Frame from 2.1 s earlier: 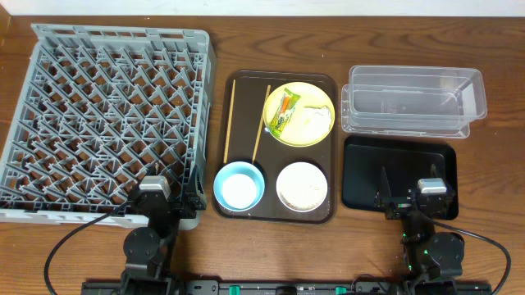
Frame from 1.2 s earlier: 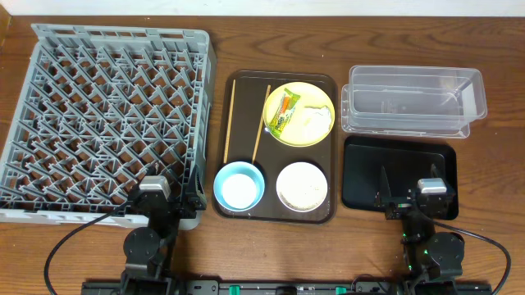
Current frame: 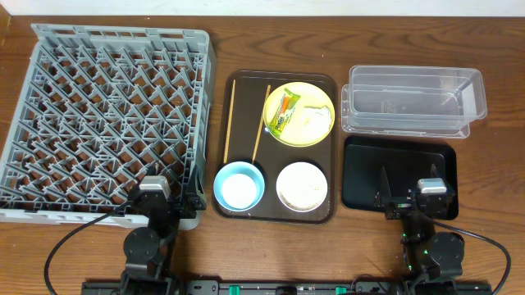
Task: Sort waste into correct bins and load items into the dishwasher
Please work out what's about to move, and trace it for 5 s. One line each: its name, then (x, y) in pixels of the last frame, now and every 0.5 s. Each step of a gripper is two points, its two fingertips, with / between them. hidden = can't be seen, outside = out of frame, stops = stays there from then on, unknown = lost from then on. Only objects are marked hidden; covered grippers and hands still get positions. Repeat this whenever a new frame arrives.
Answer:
crumpled white napkin: (316, 120) (316, 120) (316, 120) (316, 120) (316, 120) hidden hidden (363, 94) (408, 107) (417, 105) (422, 104)
left gripper: (146, 168)/(196, 166) (150, 167)/(198, 166) (154, 165)/(201, 165) (181, 146)/(201, 166) (199, 133)/(203, 165) (203, 131)/(206, 161) stops
right gripper: (383, 167)/(433, 165) (377, 168)/(426, 162) (369, 169)/(418, 159) (364, 148)/(378, 122) (340, 134)/(334, 102) (299, 131)/(294, 107) (315, 128)/(312, 114) (372, 95)/(372, 87) (374, 97)/(375, 74) (311, 112)/(316, 99) (294, 115)/(299, 108)

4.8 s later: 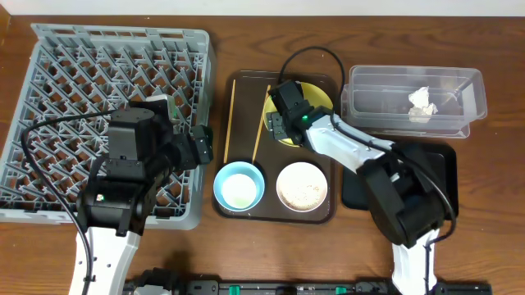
green and yellow snack wrapper: hidden (318, 97) (396, 102) (380, 101) (380, 101) (380, 101) hidden hidden (380, 101) stops
white bowl: (301, 187) (301, 187) (301, 187) (301, 187) (301, 187) (304, 187) (319, 171) (334, 155) (356, 151) (369, 148) (371, 150)
rice and food scraps: (302, 189) (302, 189) (302, 189) (302, 189) (302, 189) (304, 189) (321, 175) (337, 160) (362, 163) (378, 171) (378, 175)
right gripper: (278, 120)/(285, 112) (311, 108)/(315, 102) (390, 107)/(395, 101) (369, 107)/(372, 84) (285, 172)/(297, 161) (275, 187)/(286, 182) (295, 168)/(305, 164) (316, 150)/(323, 146) (347, 142)/(348, 138) (370, 143)/(368, 138) (373, 146)/(371, 141)

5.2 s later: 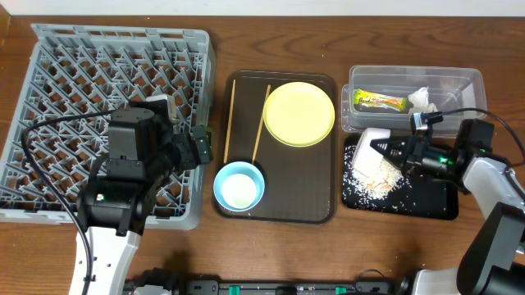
white bowl: (371, 152) (371, 151) (367, 154) (345, 161) (318, 171) (308, 175) stops
white cup: (239, 190) (239, 190) (239, 190) (239, 190) (239, 190) (239, 190) (239, 190) (239, 190) (242, 186) (256, 163) (270, 141)
left gripper: (205, 129)/(208, 160) (205, 129)/(208, 160) (205, 129)/(208, 160) (205, 129)/(208, 160) (205, 129)/(208, 160) (205, 129)/(208, 160) (196, 135)/(202, 166) (173, 150)/(184, 181) (163, 160)/(177, 188) (206, 148)/(211, 166) (249, 136)/(245, 143)
right gripper: (373, 147)/(371, 143) (373, 147)/(369, 143) (366, 150)/(363, 146) (336, 163)/(337, 158) (300, 179)/(307, 173) (300, 163)/(302, 147) (302, 149)/(299, 126) (271, 171)/(275, 156) (250, 183)/(258, 174) (269, 158)/(273, 149) (289, 132)/(288, 124)

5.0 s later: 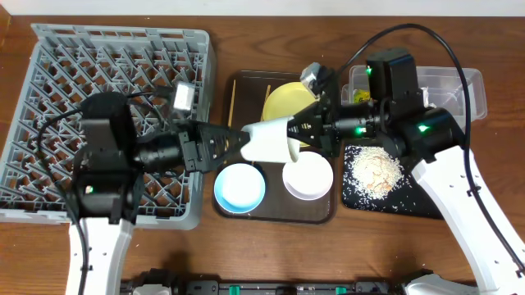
white cup: (270, 141) (261, 147) (258, 148) (258, 146) hidden hidden hidden hidden (98, 188) (97, 193) hidden
left gripper: (249, 136)/(245, 143) (254, 150)/(249, 150) (255, 152)/(250, 151) (255, 152)/(250, 150) (222, 156)/(220, 162) (180, 162)/(183, 177) (136, 166)/(141, 189) (100, 165)/(93, 191) (106, 167)/(86, 195) (118, 164)/(102, 195) (200, 162)/(196, 194)
right gripper: (289, 132)/(288, 124) (282, 135)/(281, 126) (279, 135)/(277, 125) (283, 139)/(275, 117) (292, 142)/(283, 122) (303, 146)/(294, 129) (313, 149)/(303, 136) (316, 155)/(306, 137) (317, 156)/(306, 139) (313, 154)/(303, 136) (302, 147)/(293, 126)

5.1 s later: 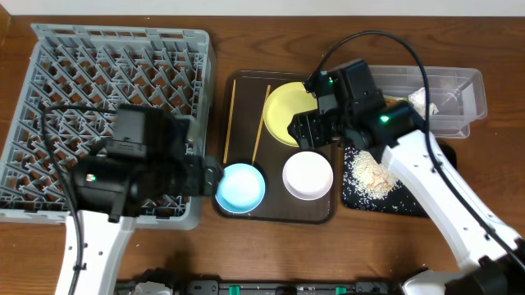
left gripper: (217, 161)/(215, 193) (230, 168)/(225, 203) (230, 168)/(225, 203) (230, 168)/(225, 203) (230, 168)/(225, 203) (230, 168)/(225, 203) (230, 168)/(225, 203) (236, 157)/(231, 192) (250, 131)/(246, 162) (246, 138)/(264, 142) (250, 139)/(258, 142)
right gripper: (299, 146)/(291, 125) (295, 147)/(287, 125) (291, 160)/(285, 140) (317, 159)/(330, 137) (348, 170)/(390, 149) (363, 177)/(409, 162) stops

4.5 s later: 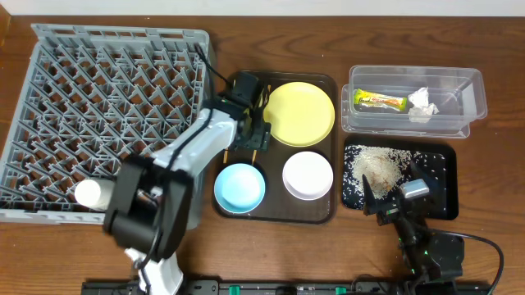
wooden chopstick: (261, 125) (259, 124) (235, 110) (192, 117) (184, 135) (185, 154) hidden hidden hidden hidden hidden
left gripper: (246, 138)/(264, 142) (250, 139)/(258, 142) (230, 128)/(235, 129) (189, 132)/(194, 133) (199, 133)/(210, 135) (221, 133)/(241, 137) (224, 136)/(243, 139) (227, 138)/(244, 141) (230, 138)/(243, 141) (233, 139)/(242, 141) (228, 137)/(233, 138)

